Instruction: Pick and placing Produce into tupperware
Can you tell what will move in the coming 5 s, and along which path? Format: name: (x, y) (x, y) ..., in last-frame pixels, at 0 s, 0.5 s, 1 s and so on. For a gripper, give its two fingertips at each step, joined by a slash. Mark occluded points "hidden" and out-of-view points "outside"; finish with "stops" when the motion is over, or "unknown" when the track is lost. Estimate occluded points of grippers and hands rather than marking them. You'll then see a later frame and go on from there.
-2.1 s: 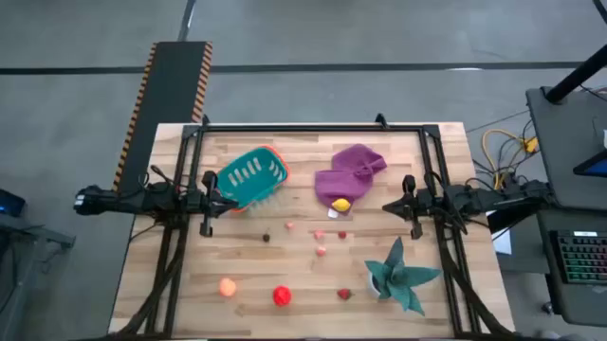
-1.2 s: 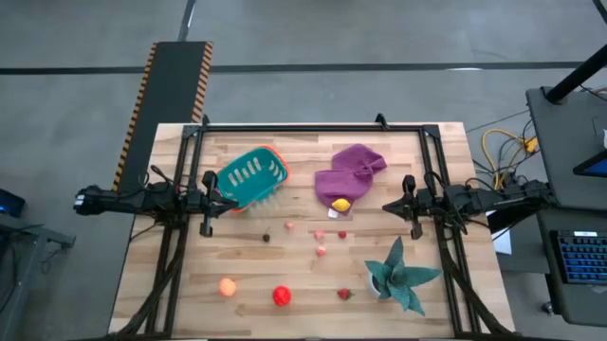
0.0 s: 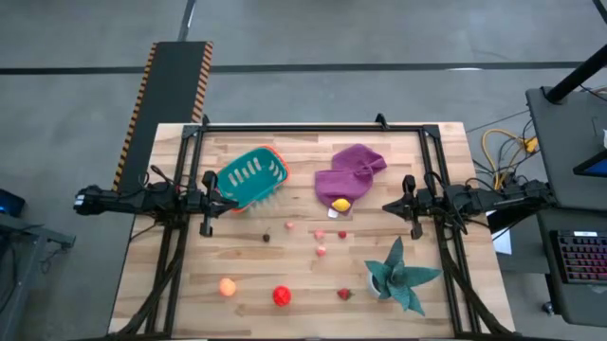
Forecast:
robot's left gripper: (239, 204)/(239, 204) (239, 204)/(239, 204) (239, 204)/(239, 204) (239, 204)/(239, 204) (239, 204)/(239, 204) (239, 204)/(239, 204) (238, 203)/(238, 203) (237, 194)/(237, 199) (234, 187)/(235, 198) stops
robot's right gripper: (382, 208)/(382, 208) (382, 208)/(382, 208) (382, 208)/(382, 208) (382, 208)/(382, 208) (382, 208)/(382, 208) (382, 207)/(382, 207) (385, 204)/(385, 204) (385, 198)/(384, 186) (358, 190)/(363, 173) (344, 196)/(348, 179) (342, 206)/(345, 187)

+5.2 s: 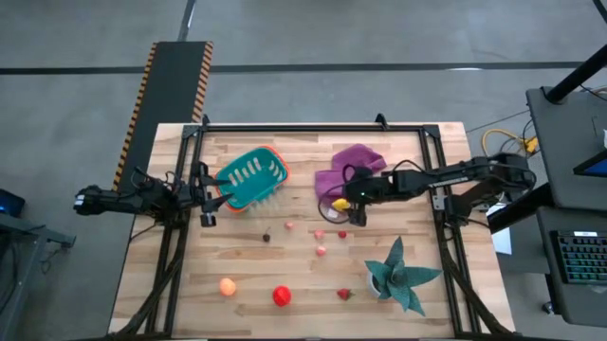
yellow lemon: (341, 205) (341, 205) (341, 205) (341, 205) (341, 205) (334, 200) (326, 195) (315, 189) (294, 180) (273, 171) (259, 166)
robot's right gripper: (342, 209)/(344, 190) (339, 215)/(340, 196) (338, 217)/(339, 199) (338, 216)/(339, 200) (338, 213)/(338, 203) (338, 213)/(338, 203) (333, 210)/(334, 200) (312, 193)/(314, 182) (296, 192)/(298, 181) (268, 177)/(270, 166) (254, 171)/(256, 160)

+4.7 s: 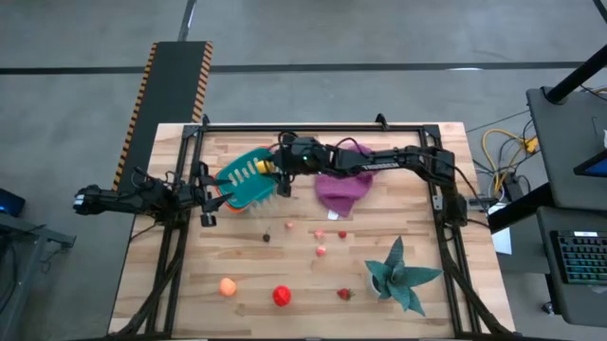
yellow lemon: (265, 167) (255, 165) (255, 164) (257, 164) (259, 165) (262, 166) (259, 168) (254, 170) (249, 173) (243, 200) (246, 196)
robot's right gripper: (262, 172)/(264, 161) (253, 170)/(255, 159) (254, 169)/(255, 159) (256, 169)/(257, 159) (260, 171)/(260, 161) (267, 172)/(267, 162) (270, 175)/(271, 165) (271, 177)/(271, 167) (270, 179)/(271, 165) (265, 170)/(266, 157) (278, 149)/(278, 132)

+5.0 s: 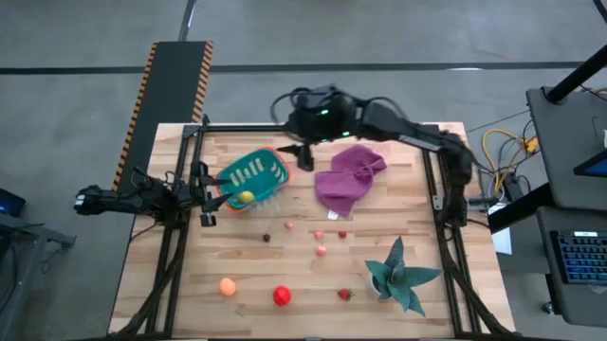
yellow lemon: (246, 196) (247, 186) (245, 184) (246, 188) (244, 197) (244, 199) (245, 192) (246, 188) (246, 191) (246, 196) (244, 197)
robot's right gripper: (278, 149)/(278, 132) (332, 153)/(332, 136) (356, 178)/(354, 163) (353, 205)/(352, 191) (345, 223)/(345, 211) (335, 227)/(337, 215) (335, 225)/(340, 214) (340, 226)/(347, 216) (339, 232)/(346, 222) (338, 233)/(345, 224) (334, 240)/(341, 230)

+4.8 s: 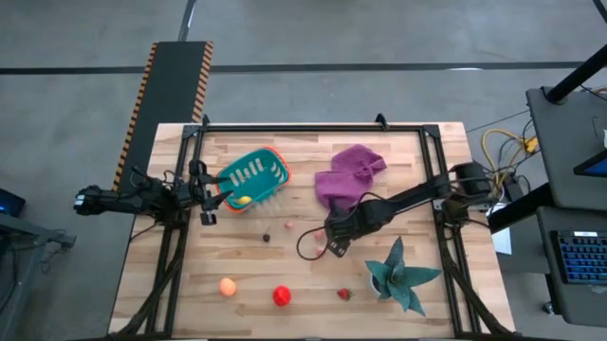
dark red raspberry: hidden hidden hidden hidden hidden hidden (308, 226) (300, 210) (289, 185) (280, 165) (267, 161)
robot's right gripper: (336, 239)/(344, 229) (337, 239)/(343, 229) (338, 241)/(343, 232) (339, 238)/(341, 233) (339, 237)/(341, 233) (336, 234)/(337, 230) (315, 230)/(316, 226) (299, 213)/(299, 208) (288, 180)/(289, 176) (277, 164)/(278, 160) (257, 163)/(257, 159)

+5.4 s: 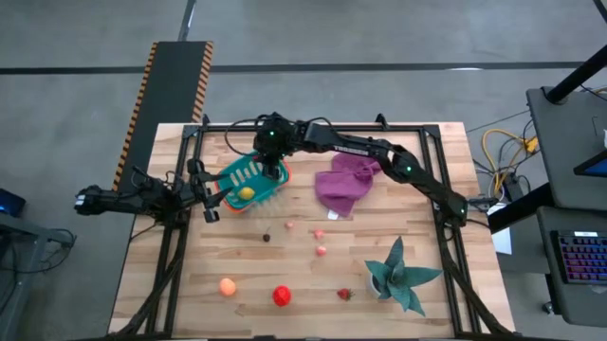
dark red raspberry: (257, 158) hidden hidden hidden (267, 187) stops
robot's right gripper: (255, 159)/(256, 156) (259, 161)/(259, 158) (258, 162)/(259, 156) (259, 158)/(260, 151) (289, 156)/(288, 148) (319, 196)/(317, 178) (312, 222)/(309, 205) (311, 235)/(309, 220) (314, 238)/(313, 224) (315, 239)/(314, 226) (317, 241)/(317, 227)

